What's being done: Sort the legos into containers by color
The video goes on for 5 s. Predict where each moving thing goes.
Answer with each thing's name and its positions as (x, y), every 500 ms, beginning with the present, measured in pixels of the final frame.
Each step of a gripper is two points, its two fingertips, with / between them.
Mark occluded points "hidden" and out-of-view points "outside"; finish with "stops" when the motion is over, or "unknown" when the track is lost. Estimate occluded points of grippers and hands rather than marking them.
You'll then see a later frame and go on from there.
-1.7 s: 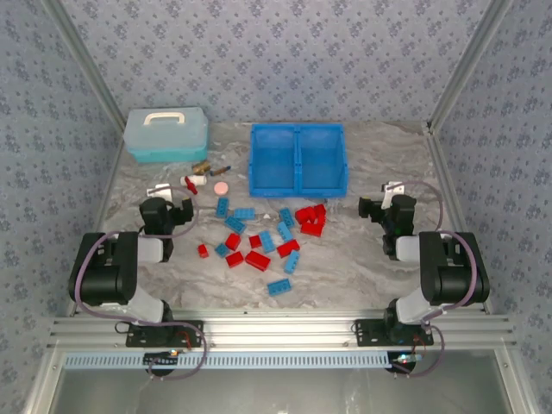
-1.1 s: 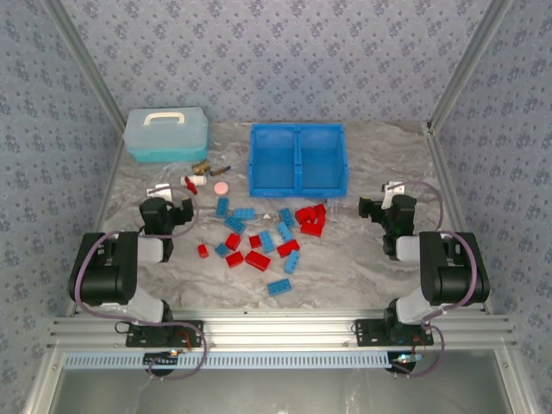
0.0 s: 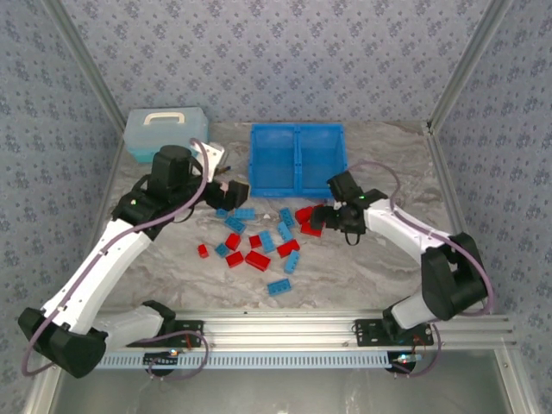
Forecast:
small red lego brick: (320, 220) hidden hidden hidden hidden hidden hidden (310, 169) stops
robot's left gripper: (217, 172)/(245, 185) (223, 213)/(244, 236) (220, 216)/(240, 240) (219, 216)/(240, 240) (220, 213)/(241, 237) (215, 211)/(237, 237) stops
robot's right gripper: (317, 224)/(347, 226) (311, 222)/(334, 224) (315, 218)/(328, 220) (325, 223)/(333, 224) (316, 178)/(325, 178) (314, 160)/(322, 161) (317, 153)/(331, 154) (325, 211)/(341, 210) (319, 209)/(334, 208) (318, 210)/(330, 209) (321, 212)/(328, 211)

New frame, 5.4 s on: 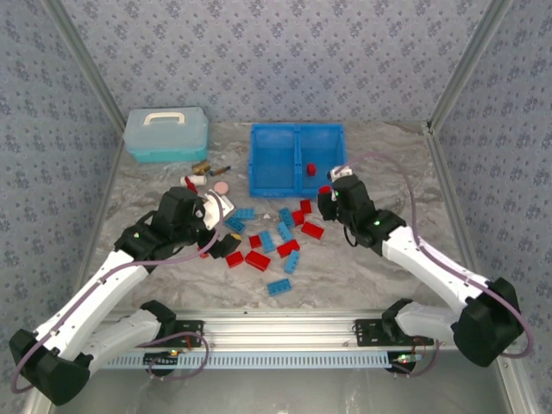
long blue lego brick: (285, 231) (285, 231) (285, 231) (285, 231) (285, 231) hidden hidden hidden hidden (273, 166) (273, 166)
robot's left gripper: (215, 211)/(237, 236) (208, 208)/(231, 236) (211, 207)/(234, 234) (205, 191)/(235, 191) (268, 231)/(286, 227) (277, 235)/(293, 231) (281, 237)/(287, 236) (274, 176)/(281, 175) (271, 148)/(276, 148) (268, 155)/(280, 155) (243, 173)/(259, 174)
robot's right gripper: (323, 197)/(330, 196) (319, 157)/(325, 157) (315, 170)/(326, 170) (328, 180)/(355, 181) (351, 230)/(381, 236) (352, 233)/(382, 239) (352, 233)/(382, 240) (351, 233)/(380, 240) (350, 236)/(380, 243) stops

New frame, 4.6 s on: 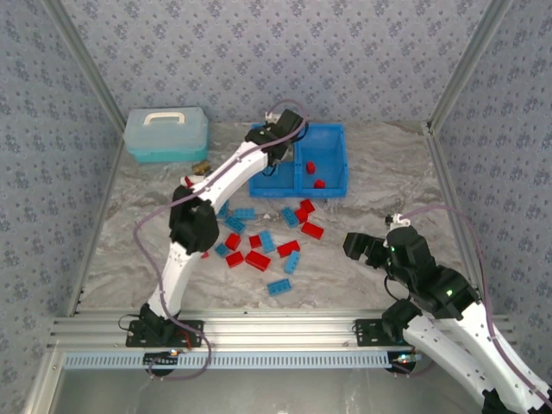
long blue lego brick: (235, 224) (235, 224) (235, 224) (235, 224) (235, 224) hidden hidden hidden (276, 165) stops
robot's left gripper: (268, 150)/(281, 150) (230, 195)/(246, 195) (214, 230)/(232, 224) (225, 230)/(243, 223) (228, 231)/(241, 226) (223, 215)/(232, 211) (267, 156)/(276, 155) (267, 161)/(279, 160) (255, 153)/(273, 152) (242, 192)/(267, 213) (244, 206)/(262, 234)
robot's right gripper: (349, 237)/(378, 244) (345, 235)/(374, 241) (336, 234)/(366, 240) (336, 236)/(366, 242) (336, 236)/(366, 242) (335, 236)/(366, 241) (330, 235)/(360, 240) (328, 234)/(359, 238) (315, 238)/(346, 232) (304, 232)/(324, 225) (311, 236)/(319, 232)

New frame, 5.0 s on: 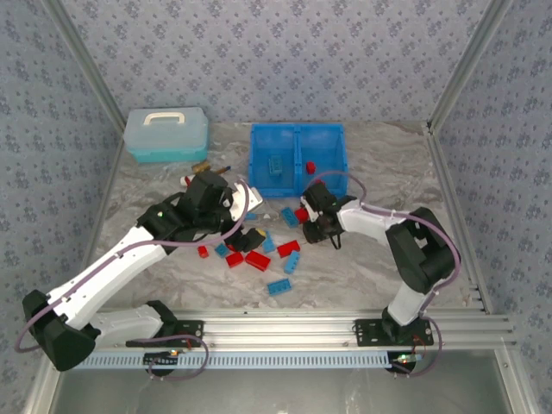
small red lego brick: (301, 216) (301, 216) (301, 216) (301, 216) (301, 216) hidden hidden hidden hidden (315, 175) (315, 175)
robot's left gripper: (244, 206)/(262, 234) (235, 201)/(254, 232) (234, 202)/(253, 233) (234, 202)/(254, 233) (234, 202)/(254, 233) (235, 202)/(254, 233) (235, 202)/(254, 233) (236, 203)/(255, 233) (233, 201)/(253, 231) (233, 201)/(253, 231) (237, 204)/(255, 235)
robot's right gripper: (310, 235)/(319, 232) (315, 193)/(325, 192) (315, 153)/(324, 153) (315, 157)/(329, 157) (306, 193)/(323, 192) (295, 212)/(309, 209) (299, 214)/(308, 212) (316, 182)/(326, 181) (315, 144)/(324, 144) (314, 165)/(330, 165) (311, 203)/(335, 202)

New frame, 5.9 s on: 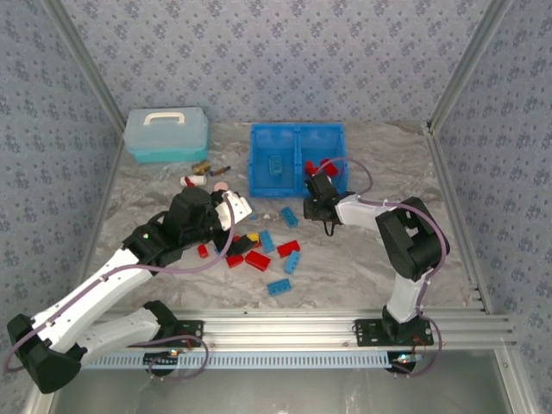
small red lego brick: hidden hidden (317, 139) hidden (310, 155) stops
robot's left gripper: (237, 203)/(255, 234) (236, 203)/(255, 233) (232, 198)/(252, 230) (230, 197)/(251, 228) (235, 191)/(263, 214) (266, 211)/(293, 209) (280, 218)/(305, 213) (285, 219)/(301, 216) (283, 223)/(291, 222) (278, 177)/(287, 176) (269, 149)/(277, 149)
robot's right gripper: (310, 209)/(322, 208) (311, 210)/(320, 209) (314, 146)/(323, 147) (312, 150)/(324, 150) (330, 146)/(352, 148) (358, 210)/(391, 212) (359, 226)/(391, 230) (362, 234)/(393, 238) stops

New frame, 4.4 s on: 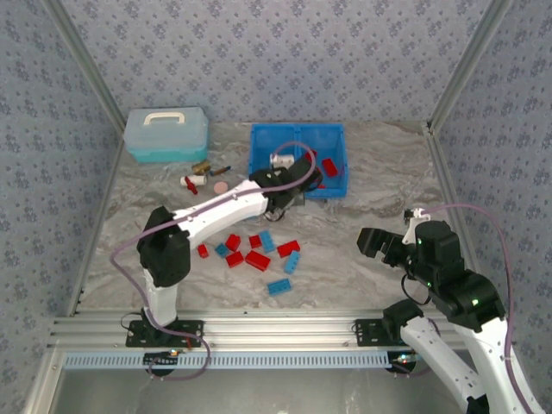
long blue lego brick: (292, 261) (292, 261) (292, 261) (292, 261) (292, 261) (292, 261) (292, 261) hidden hidden hidden (266, 180)
robot's left gripper: (280, 193)/(289, 192) (266, 149)/(274, 148) (262, 153)/(274, 152) (260, 146)/(280, 145) (231, 214)/(255, 217) (223, 225)/(252, 229) (219, 227)/(249, 232) (210, 224)/(240, 228) (210, 232)/(238, 234) (213, 240)/(241, 237) (241, 263)/(268, 248)
robot's right gripper: (362, 232)/(392, 240) (361, 233)/(391, 241) (360, 236)/(388, 245) (357, 234)/(384, 244) (312, 247)/(342, 252) (280, 258)/(307, 260) (294, 258)/(300, 259) (271, 187)/(278, 187) (266, 165)/(273, 163) (262, 171)/(277, 167) (303, 194)/(334, 189)

